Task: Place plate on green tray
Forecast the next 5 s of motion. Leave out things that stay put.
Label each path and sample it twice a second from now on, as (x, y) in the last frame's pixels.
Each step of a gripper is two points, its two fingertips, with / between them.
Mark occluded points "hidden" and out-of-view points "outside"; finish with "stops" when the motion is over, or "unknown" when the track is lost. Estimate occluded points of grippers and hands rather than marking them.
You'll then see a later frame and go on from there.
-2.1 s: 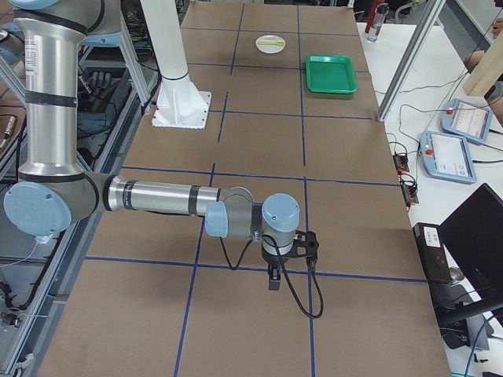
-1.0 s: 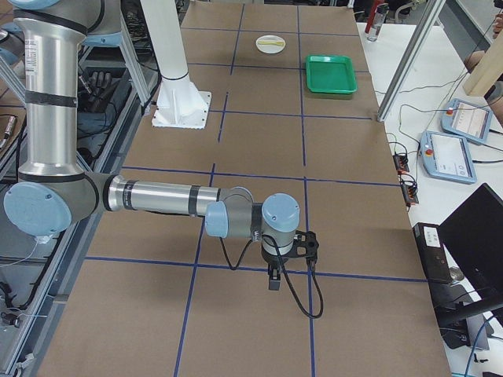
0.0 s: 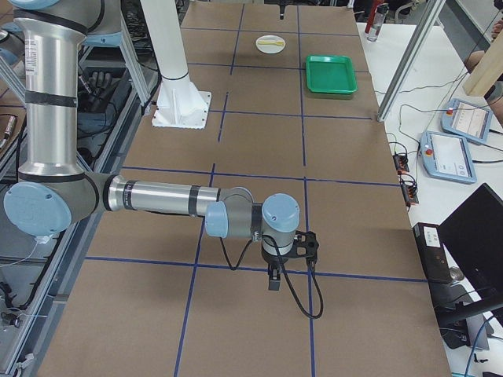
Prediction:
white plate with yellow utensil: (270, 44) (270, 44) (270, 44) (270, 44) (270, 44) (270, 44) (268, 42) (269, 40) (297, 42) (312, 51) (322, 58)
right gripper: (281, 20)/(281, 17) (279, 29)/(279, 26) (275, 36)/(276, 33) (273, 38)/(274, 36) (273, 38)/(273, 36) (272, 38)/(272, 36) (270, 36)/(270, 34) (270, 34)/(270, 32) (297, 35)/(297, 33) (310, 43)/(309, 41) (316, 50)/(316, 48)

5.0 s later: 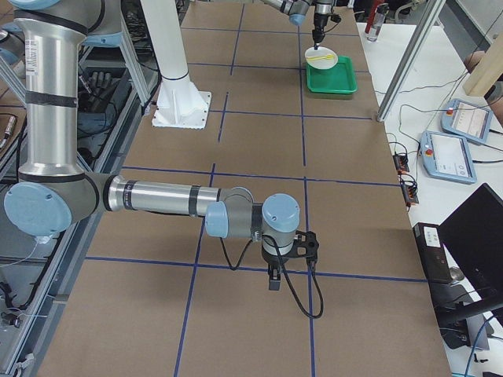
white plate with yellow utensil: (321, 57) (330, 65) (330, 70) (329, 74) stops
right gripper: (316, 50)/(315, 48) (323, 57)/(322, 56) (323, 60)/(322, 58) (323, 63)/(321, 60) (324, 50)/(321, 47) (325, 36)/(322, 34) (325, 23)/(323, 21) outside outside outside outside

